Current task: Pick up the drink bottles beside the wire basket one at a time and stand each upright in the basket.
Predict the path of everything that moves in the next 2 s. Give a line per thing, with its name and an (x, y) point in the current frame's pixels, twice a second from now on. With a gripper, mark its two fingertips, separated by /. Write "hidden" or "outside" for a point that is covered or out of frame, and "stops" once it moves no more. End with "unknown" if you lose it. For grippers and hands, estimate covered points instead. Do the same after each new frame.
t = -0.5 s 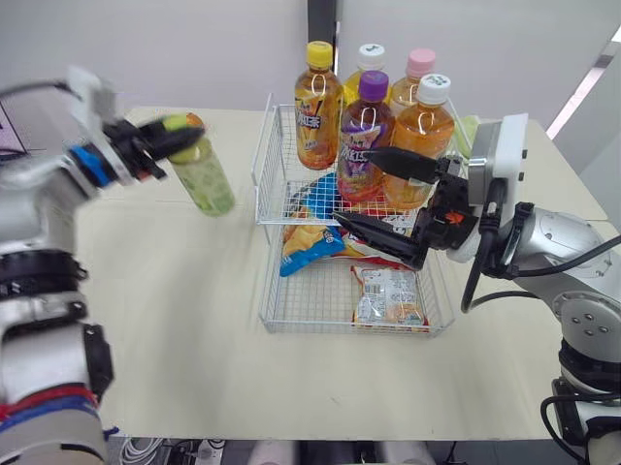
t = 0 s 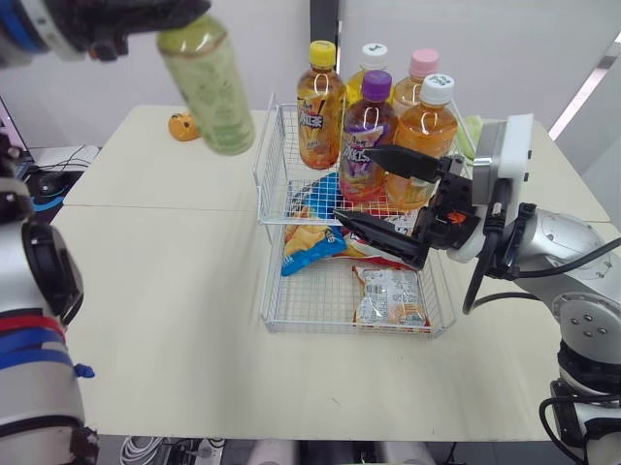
green tea bottle with green cap: (207, 79) (299, 103) (312, 137) (315, 137) (318, 138)
left gripper: (211, 5)/(197, 0) (317, 48)/(311, 29) (335, 96)/(324, 69) (267, 153)/(245, 130) (200, 210)/(165, 191)
right gripper: (363, 151)/(333, 213) (372, 148)/(338, 207) (380, 148)/(343, 204) (475, 176)/(437, 217) (570, 203)/(531, 229)

